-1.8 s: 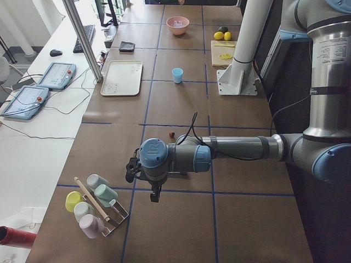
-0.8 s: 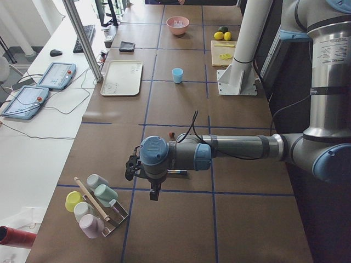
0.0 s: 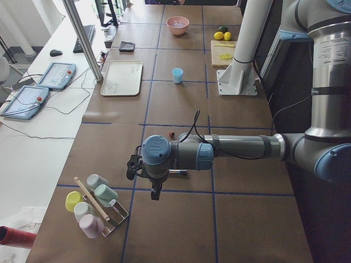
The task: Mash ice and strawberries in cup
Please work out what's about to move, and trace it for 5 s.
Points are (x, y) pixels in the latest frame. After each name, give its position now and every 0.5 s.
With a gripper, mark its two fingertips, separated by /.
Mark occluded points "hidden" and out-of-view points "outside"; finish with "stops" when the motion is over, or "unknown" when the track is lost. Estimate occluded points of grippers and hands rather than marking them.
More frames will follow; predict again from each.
ice cube: (180, 24) (180, 24) (180, 24) (180, 24) (180, 24) (180, 24) (180, 24) (180, 24) (180, 20) (180, 17) (173, 15)
robot's right gripper: (175, 7)/(175, 3) (177, 14)/(177, 10) (179, 17)/(179, 14) (181, 21)/(180, 17) (181, 22)/(181, 19) (181, 23)/(181, 20) (181, 24)/(180, 21) (181, 24)/(180, 21) (181, 23)/(180, 22) (181, 17)/(181, 16) (173, 12)/(173, 11)

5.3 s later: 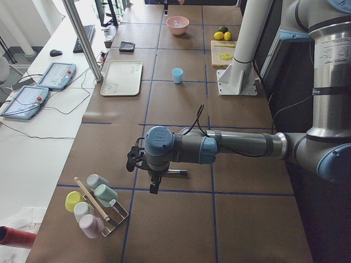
ice cube: (166, 15) (166, 33) (167, 51) (169, 62) (172, 67) (175, 70) hidden hidden hidden hidden hidden
robot's right gripper: (166, 15)/(166, 14) (163, 31)/(163, 30) (165, 52)/(165, 51) (169, 67)/(169, 65) (174, 70)/(174, 68) (175, 71)/(175, 69) (175, 71)/(176, 68) (175, 67)/(176, 60) (168, 44)/(169, 38) (164, 22)/(165, 17) (170, 14)/(170, 9)

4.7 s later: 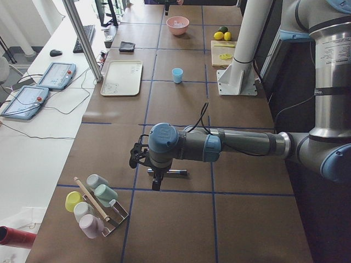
robot's right gripper: (166, 16)/(167, 11) (172, 14)/(173, 10) (174, 16)/(174, 12) (175, 18)/(174, 15) (175, 20)/(175, 16) (176, 22)/(175, 18) (176, 22)/(176, 19) (176, 23)/(175, 20) stops

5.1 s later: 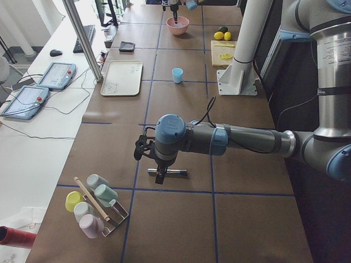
ice cube: (176, 24) (178, 16) (176, 25) (174, 36) (175, 47) (176, 57) (178, 67) (178, 72) (178, 72) hidden hidden
robot's right gripper: (176, 24)/(176, 22) (177, 17)/(177, 16) (171, 16)/(171, 14) (173, 39)/(173, 37) (179, 62)/(180, 60) (181, 69)/(181, 67) (179, 70)/(179, 68) (178, 72)/(178, 70) (178, 73)/(178, 69) (177, 72)/(178, 64) (173, 55)/(175, 48)

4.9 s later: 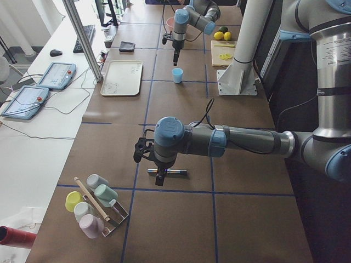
robot's right gripper: (174, 62)/(176, 55) (173, 35)/(174, 29) (175, 19)/(174, 14) (176, 17)/(176, 13) (177, 22)/(177, 17) (177, 24)/(178, 20) (176, 25)/(177, 22) (176, 26)/(177, 22) stops

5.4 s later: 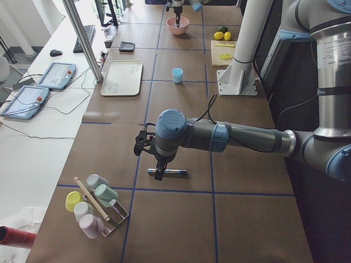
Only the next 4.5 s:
ice cube: (178, 26) (178, 26) (175, 21) (172, 34) (173, 52) (176, 70) (177, 70) (177, 71) (178, 71) hidden
robot's right gripper: (178, 28)/(179, 25) (178, 25)/(178, 24) (175, 19)/(176, 17) (171, 34)/(171, 33) (175, 57)/(176, 55) (176, 70)/(176, 68) (177, 72)/(177, 69) (177, 71)/(178, 69) (177, 72)/(178, 67) (174, 68)/(176, 60)

